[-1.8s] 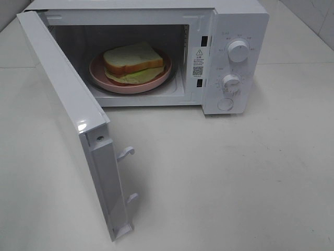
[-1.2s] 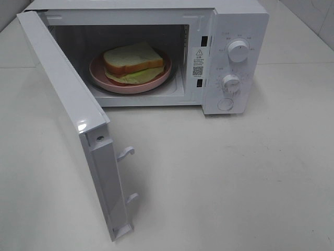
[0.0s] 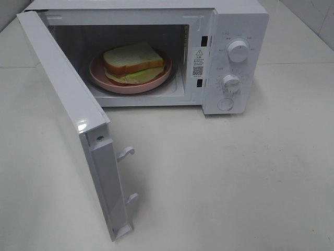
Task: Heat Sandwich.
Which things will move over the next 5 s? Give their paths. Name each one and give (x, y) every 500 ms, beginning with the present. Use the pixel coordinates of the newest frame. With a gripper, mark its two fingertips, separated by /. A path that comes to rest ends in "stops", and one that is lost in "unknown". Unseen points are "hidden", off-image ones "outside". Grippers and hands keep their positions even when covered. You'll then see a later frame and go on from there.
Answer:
white microwave door: (73, 113) (73, 113) (73, 113) (73, 113) (73, 113) (73, 113) (73, 113) (73, 113) (73, 113) (91, 103) (109, 94)
left gripper: outside outside outside outside outside outside outside outside (17, 97)/(21, 101) (55, 89)/(59, 93) (93, 81)/(98, 85)

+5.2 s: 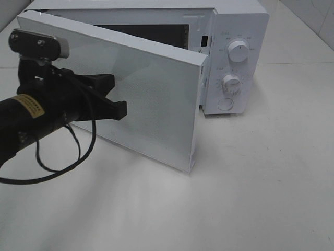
white microwave door: (116, 90) (124, 76) (125, 67) (125, 66) stops
left gripper: (109, 78)/(113, 82) (141, 57)/(146, 60) (163, 48)/(169, 50) (170, 49)/(176, 51) (176, 51)/(182, 53) (178, 52)/(184, 54) (183, 54)/(190, 56) (173, 71)/(179, 74) (169, 105)/(176, 115) (168, 121)/(177, 138) outside

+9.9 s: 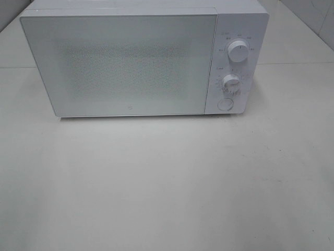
right gripper: outside outside outside (275, 63)/(323, 56) (260, 71)/(307, 65) (243, 89)/(290, 86) (239, 97)/(285, 95) (233, 97)/(276, 95) (220, 93)/(259, 91) (214, 85)/(250, 84) (215, 82)/(247, 81)

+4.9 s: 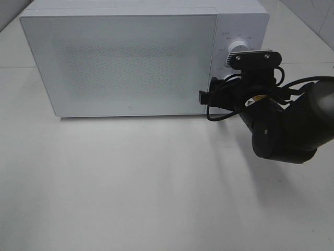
right gripper: (214, 82)/(248, 81) (220, 82)/(242, 82) (223, 83)/(240, 83) (223, 81)/(240, 84) (225, 78)/(238, 87) (229, 76)/(234, 91) (232, 75)/(231, 91) (234, 75)/(229, 92) (235, 74)/(228, 93) (235, 69)/(226, 97) (236, 69)/(228, 104)

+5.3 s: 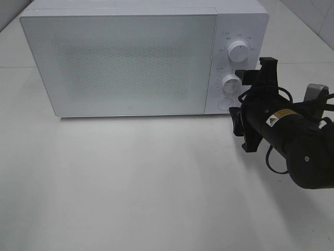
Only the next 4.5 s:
right gripper: (237, 74)/(232, 111) (223, 85)/(236, 122) (221, 99)/(258, 116) (264, 115)/(311, 112) outside outside outside outside outside outside

